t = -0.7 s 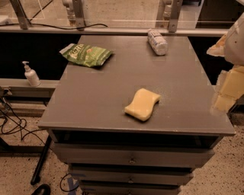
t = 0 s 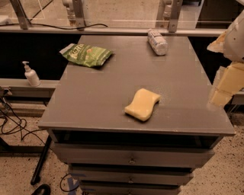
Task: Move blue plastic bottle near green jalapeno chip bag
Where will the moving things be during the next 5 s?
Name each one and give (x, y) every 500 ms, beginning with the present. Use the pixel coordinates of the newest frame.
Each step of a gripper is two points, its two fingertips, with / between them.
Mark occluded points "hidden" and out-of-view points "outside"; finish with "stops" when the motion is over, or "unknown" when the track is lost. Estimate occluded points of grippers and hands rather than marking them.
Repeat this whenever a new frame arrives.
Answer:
robot gripper with yellow fingers: (212, 108)/(208, 48) (197, 83)/(204, 32) (183, 65)/(202, 26) (177, 59)/(200, 28) (170, 51)/(196, 28) (163, 42)/(191, 26) (154, 34)/(183, 27) (144, 30)/(176, 30) (136, 35)/(172, 39) (140, 40)/(170, 44) (149, 42)/(171, 44)

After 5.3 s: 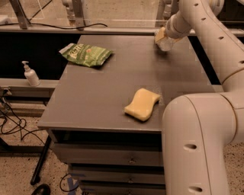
clear plastic bottle with blue-white label: (163, 40) (169, 31) (164, 27) (157, 27) (152, 29) (140, 38) (128, 52) (121, 56) (117, 57) stops
green jalapeno chip bag: (87, 55) (87, 55) (87, 55) (87, 55) (87, 55) (87, 55) (87, 55) (81, 56) (78, 57) stops
robot gripper with yellow fingers: (156, 41)/(173, 42) (162, 33)/(177, 33) (159, 31)/(172, 28) (153, 31)/(165, 26) (149, 33)/(159, 27) (138, 43)/(148, 36) (128, 57)/(137, 49) (121, 62)/(130, 53) (117, 63)/(126, 54) (115, 65)/(129, 53) (112, 67)/(132, 51)

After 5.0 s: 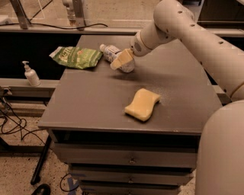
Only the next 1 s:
robot gripper with yellow fingers: (112, 67)/(132, 51) (117, 57)/(140, 39) (135, 40)/(159, 22)

